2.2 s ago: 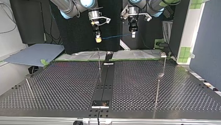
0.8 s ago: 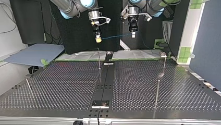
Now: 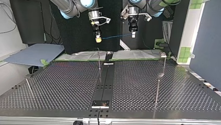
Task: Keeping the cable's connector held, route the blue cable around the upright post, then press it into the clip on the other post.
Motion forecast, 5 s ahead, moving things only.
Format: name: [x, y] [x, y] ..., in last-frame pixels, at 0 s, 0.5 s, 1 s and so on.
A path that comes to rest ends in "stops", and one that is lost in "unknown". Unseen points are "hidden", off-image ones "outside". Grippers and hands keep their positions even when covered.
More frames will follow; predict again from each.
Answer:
blue cable: [128, 35] [128, 35] [128, 35] [128, 35] [129, 35] [130, 34] [130, 35] [132, 39] [135, 48] [140, 56] [144, 65]
robot's left gripper: [133, 36] [133, 36] [133, 36] [133, 36] [135, 37] [136, 36] [135, 36] [139, 40] [146, 51] [157, 60] [164, 69]
robot's right gripper: [99, 40] [99, 40] [99, 40] [99, 40] [98, 40] [98, 37] [97, 40] [100, 47] [101, 54] [103, 59] [103, 67]

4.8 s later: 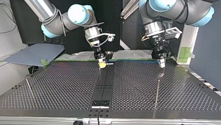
blue cable: [142, 61] [147, 70] [151, 82] [151, 85] [152, 89] [151, 92] [150, 92] [149, 92] [146, 92] [143, 90] [141, 87]
robot's left gripper: [162, 65] [173, 76] [183, 88] [184, 97] [177, 95] [169, 92] [164, 91] [162, 90] stops
robot's right gripper: [103, 64] [104, 72] [104, 84] [105, 90] [108, 88] [107, 87] [110, 81] [110, 75] [110, 70] [109, 63] [108, 58]

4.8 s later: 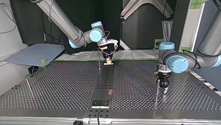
blue cable: [142, 88] [140, 85] [139, 81] [138, 78] [137, 76] [137, 75] stops
robot's right gripper: [109, 60] [108, 55] [107, 50] [103, 44] [98, 38] [94, 39] [91, 41] [87, 40] [86, 41] stops

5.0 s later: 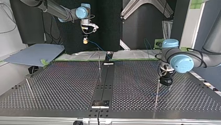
robot's left gripper: [165, 87] [169, 86] [168, 86] [163, 81] [167, 76] [173, 75] [178, 79] [177, 82] [176, 82] [172, 81] [171, 81]

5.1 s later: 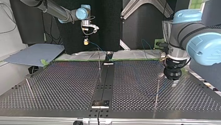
robot's left gripper: [170, 81] [169, 81] [169, 81] [162, 81] [147, 82] [140, 85] [139, 87] [140, 88] [140, 85] [138, 82] [135, 77]

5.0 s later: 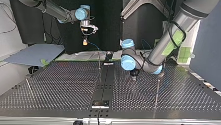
robot's left gripper: [135, 77] [134, 71] [130, 68] [124, 65] [119, 61] [113, 57] [108, 54] [103, 50] [103, 51] [101, 52] [101, 52]
robot's right gripper: [86, 42] [86, 42] [86, 42] [86, 42] [87, 42] [88, 42] [88, 42] [89, 43] [90, 43] stops

